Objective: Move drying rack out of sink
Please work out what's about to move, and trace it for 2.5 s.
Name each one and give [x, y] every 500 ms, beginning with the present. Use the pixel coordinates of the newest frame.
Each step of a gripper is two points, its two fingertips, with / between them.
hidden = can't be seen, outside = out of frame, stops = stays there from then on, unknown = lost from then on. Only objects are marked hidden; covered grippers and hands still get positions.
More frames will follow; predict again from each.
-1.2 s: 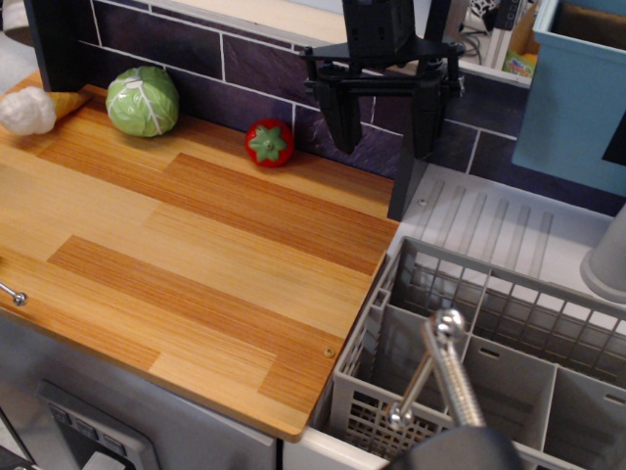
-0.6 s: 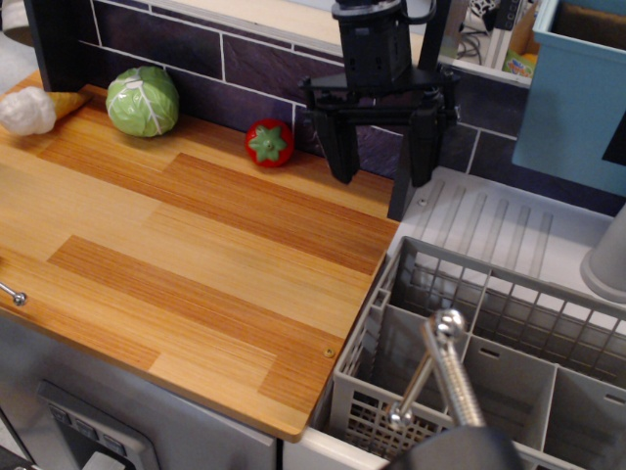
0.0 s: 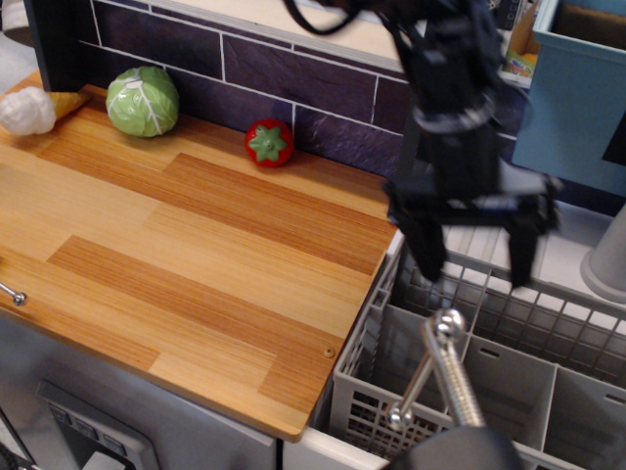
gray plastic drying rack: [497, 366] [497, 366] [497, 366] [506, 368] [508, 331] [492, 282]
black robot gripper: [432, 280]/[519, 286] [455, 316]/[541, 325] [447, 332]/[528, 347] [472, 330]/[507, 337] [485, 267]/[509, 272] [474, 187]/[501, 193]

